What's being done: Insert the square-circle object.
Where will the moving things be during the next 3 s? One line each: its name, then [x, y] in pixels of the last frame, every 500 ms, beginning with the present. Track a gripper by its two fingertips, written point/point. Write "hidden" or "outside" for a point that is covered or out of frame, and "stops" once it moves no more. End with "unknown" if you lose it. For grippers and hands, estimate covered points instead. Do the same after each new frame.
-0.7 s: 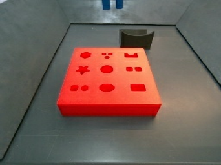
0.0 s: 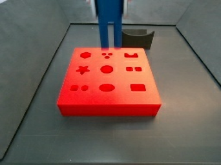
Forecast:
blue two-pronged peg: [110, 19] [94, 45] [80, 60] [73, 70] [73, 71] [73, 72] [73, 73]
robot gripper: [96, 19]/[124, 18] [80, 47]/[107, 45] [68, 63]/[93, 61] [61, 73]/[84, 72] [61, 74]/[84, 73] [62, 76]/[84, 75] [62, 77]/[84, 76]

